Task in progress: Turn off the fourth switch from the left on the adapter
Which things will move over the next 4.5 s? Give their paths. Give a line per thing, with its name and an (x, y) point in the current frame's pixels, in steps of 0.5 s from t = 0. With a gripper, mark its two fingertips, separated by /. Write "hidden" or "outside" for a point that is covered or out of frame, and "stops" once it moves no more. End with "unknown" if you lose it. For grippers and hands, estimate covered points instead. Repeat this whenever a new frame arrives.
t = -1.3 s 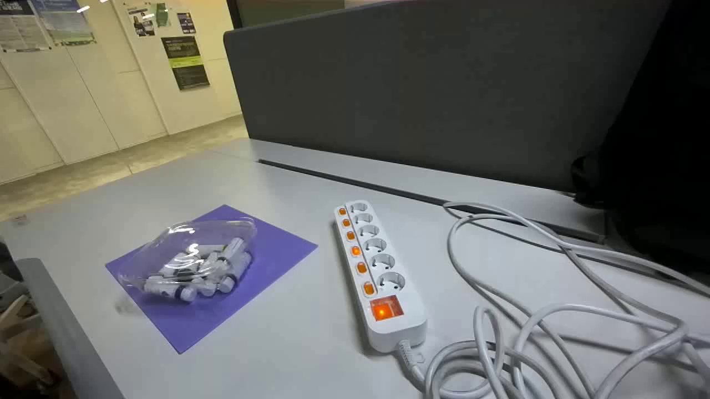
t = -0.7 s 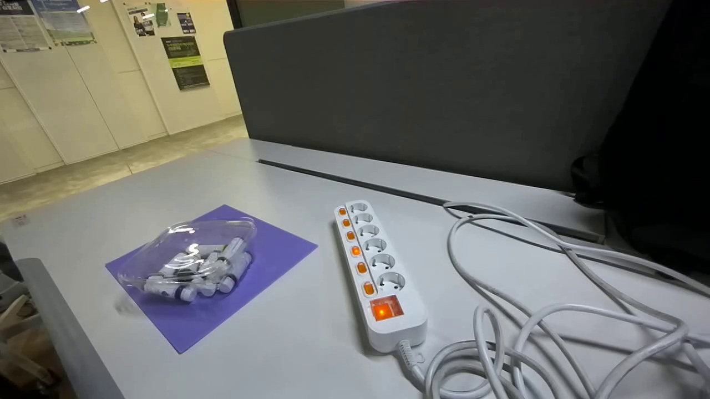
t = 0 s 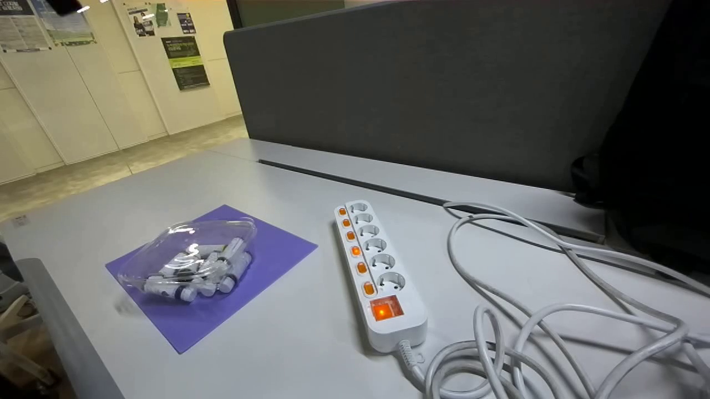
black robot gripper: (68, 12)/(71, 11) (159, 84)/(162, 82) (240, 143)/(242, 140) (272, 182)/(271, 178) (276, 187)/(275, 183) (315, 211)/(313, 206) (341, 224)/(338, 219) (360, 234)/(356, 230) (356, 240)/(353, 236) (354, 248)/(351, 245)

